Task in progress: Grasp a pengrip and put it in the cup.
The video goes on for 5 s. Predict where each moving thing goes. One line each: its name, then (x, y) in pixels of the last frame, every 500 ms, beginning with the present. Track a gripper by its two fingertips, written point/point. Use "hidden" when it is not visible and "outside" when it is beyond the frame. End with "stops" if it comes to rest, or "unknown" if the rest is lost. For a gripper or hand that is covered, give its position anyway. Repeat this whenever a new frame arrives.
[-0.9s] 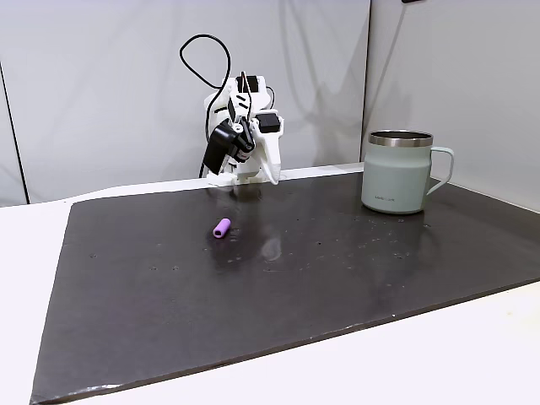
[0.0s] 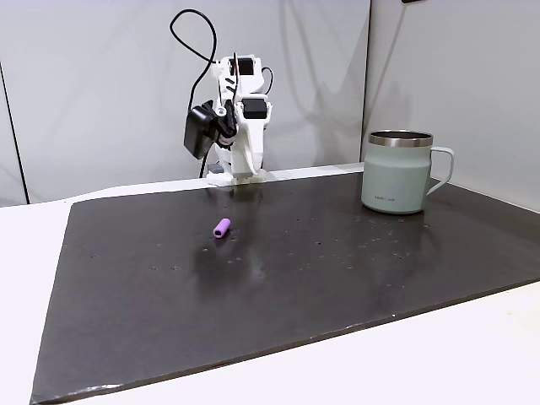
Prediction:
purple pen grip: (222, 228) (222, 228) (222, 228) (222, 228) (222, 228) (241, 199) (261, 170) (304, 136) (368, 112) (394, 115) hidden
white robot gripper: (254, 175)/(257, 171) (237, 182)/(242, 179) (220, 190)/(227, 186) (211, 205)/(229, 203) (208, 225)/(241, 227) (230, 199)/(255, 198) (253, 172)/(269, 169) (298, 139)/(309, 135) (362, 116)/(373, 111) (389, 119)/(408, 112) (391, 120)/(421, 111)

